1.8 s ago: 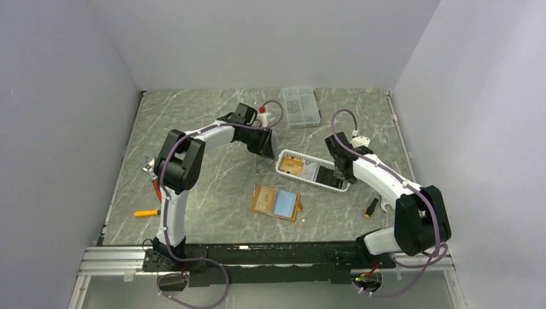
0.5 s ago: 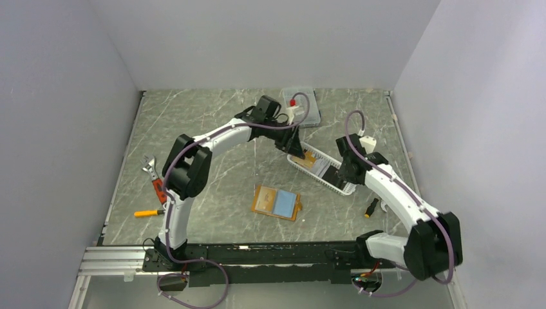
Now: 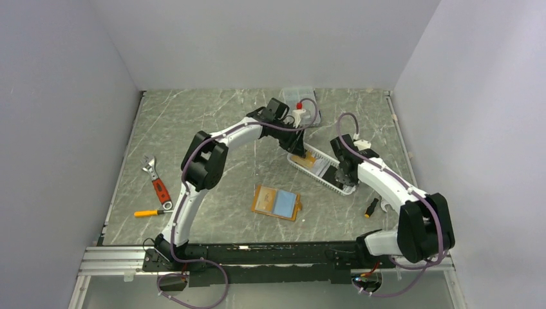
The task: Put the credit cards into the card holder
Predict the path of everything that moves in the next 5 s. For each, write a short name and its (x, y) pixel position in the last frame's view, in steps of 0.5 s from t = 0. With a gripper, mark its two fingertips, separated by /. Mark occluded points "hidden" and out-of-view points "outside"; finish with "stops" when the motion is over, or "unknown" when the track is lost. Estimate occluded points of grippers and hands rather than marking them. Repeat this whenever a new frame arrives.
white plastic basket: (322, 168) (320, 164) (289, 154) stops
black credit card: (334, 177) (332, 172) (302, 157) (300, 158) (301, 135) (296, 140) (298, 143) stops
robot's left gripper: (302, 154)/(306, 157) (291, 155)/(296, 159) (254, 151)/(260, 155) (266, 126)/(278, 138) (267, 133)/(275, 142) (285, 143)/(290, 146) (291, 143)/(293, 144) (289, 148)/(290, 148) (288, 144)/(291, 144) (294, 146)/(298, 146) (294, 145)/(296, 145)
robot's right gripper: (346, 182)/(348, 183) (341, 177)/(343, 177) (311, 164)/(313, 165) (305, 152)/(307, 152) (297, 143)/(298, 143) (292, 153)/(293, 153) (293, 156)/(294, 156) stops

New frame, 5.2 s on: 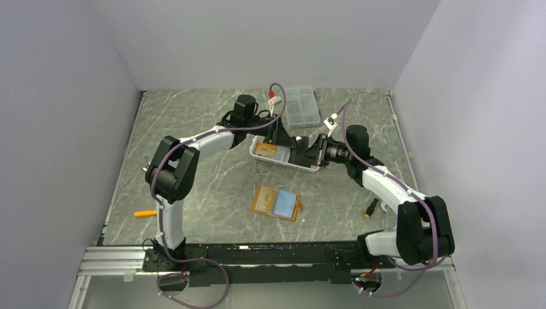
black credit card: (299, 146) (299, 144) (299, 144) (306, 145) (314, 147) (321, 153) (325, 153) (323, 150) (325, 146) (324, 142) (318, 140)
robot's left gripper: (293, 145)/(296, 146) (290, 146)/(291, 146) (289, 146)/(289, 146) (292, 146)/(293, 146) (293, 144)/(293, 144) (297, 146)/(297, 146) (295, 150)/(305, 150) (293, 147)/(303, 148) (295, 142)/(304, 143) (298, 155)/(303, 149) (299, 143)/(301, 136)
robot's right gripper: (296, 158)/(296, 159) (295, 154)/(297, 155) (297, 155)/(298, 155) (302, 154)/(303, 154) (308, 156)/(309, 157) (317, 164)/(317, 164) (320, 161)/(320, 161) (319, 159)/(319, 159) (321, 157)/(321, 157) (324, 146)/(324, 146) (326, 135)/(326, 135)

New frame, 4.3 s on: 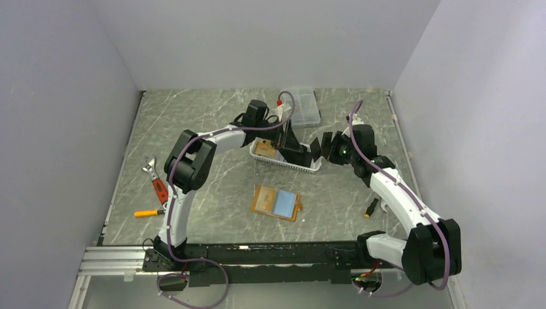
black credit card: (327, 143) (320, 141) (313, 139) (307, 137) (302, 139) (297, 141) (293, 142) (292, 143) (293, 161) (295, 185) (297, 209)
robot's left gripper: (296, 152)/(303, 151) (300, 145)/(302, 138) (298, 142)/(300, 134) (296, 141)/(298, 134) (300, 136)/(300, 132) (296, 140)/(296, 140) (293, 139)/(293, 139) (292, 140)/(292, 140) (289, 144)/(289, 141) (260, 177)/(267, 177) (252, 200)/(261, 201)
robot's right gripper: (322, 153)/(323, 153) (325, 139)/(326, 139) (308, 140)/(308, 140) (303, 146)/(303, 146) (296, 151)/(296, 151) (294, 150)/(296, 151) (297, 142)/(298, 143) (293, 146)/(293, 146) (290, 150)/(290, 151) (291, 199)/(292, 199) (299, 215)/(300, 215)

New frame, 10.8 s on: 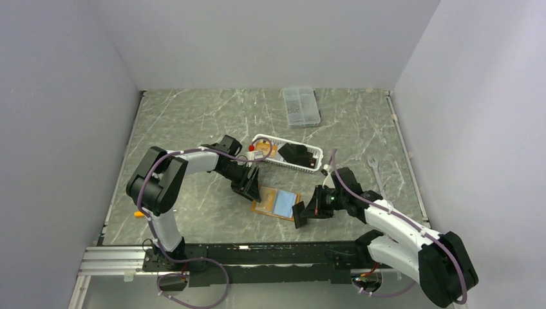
black credit card: (299, 215) (299, 216) (299, 217) (297, 216) (295, 212) (289, 204) (280, 203) (282, 209) stops
robot's left gripper: (253, 199)/(261, 200) (253, 199)/(261, 200) (253, 199)/(261, 200) (253, 199)/(261, 200) (253, 199)/(260, 200) (251, 192)/(258, 191) (249, 192)/(256, 192) (257, 190)/(263, 194) (261, 191)/(263, 192) stops
robot's right gripper: (302, 215)/(302, 215) (301, 216)/(301, 216) (301, 217)/(301, 217) (300, 216)/(300, 216) (297, 210)/(297, 211) (288, 203)/(288, 203) (281, 202)/(281, 202) (283, 208)/(283, 208) (284, 209)/(284, 209) (286, 211)/(286, 212) (287, 213)/(287, 213)

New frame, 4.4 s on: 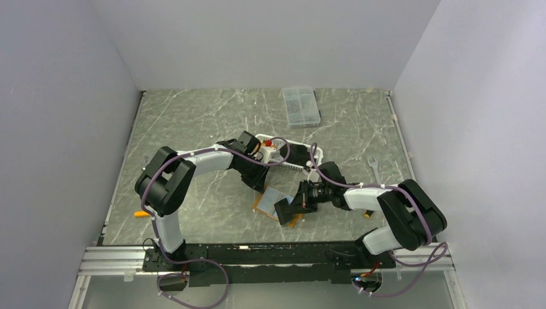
orange card holder with blue sleeves: (278, 207) (278, 207) (278, 207) (283, 207) (287, 208) (289, 208) (291, 207) (288, 208) stops
robot's left gripper: (261, 191)/(263, 192) (261, 191)/(263, 192) (262, 192)/(263, 193) (263, 201)/(264, 201) (263, 204)/(264, 204) stops
robot's right gripper: (286, 211)/(286, 211) (287, 213)/(287, 213) (286, 211)/(286, 211) (287, 206)/(287, 206) (286, 206)/(287, 206) (281, 204)/(290, 208) (273, 205)/(287, 206) (271, 207)/(284, 207) (273, 210)/(291, 208) (269, 212)/(287, 208) (268, 213)/(288, 208)

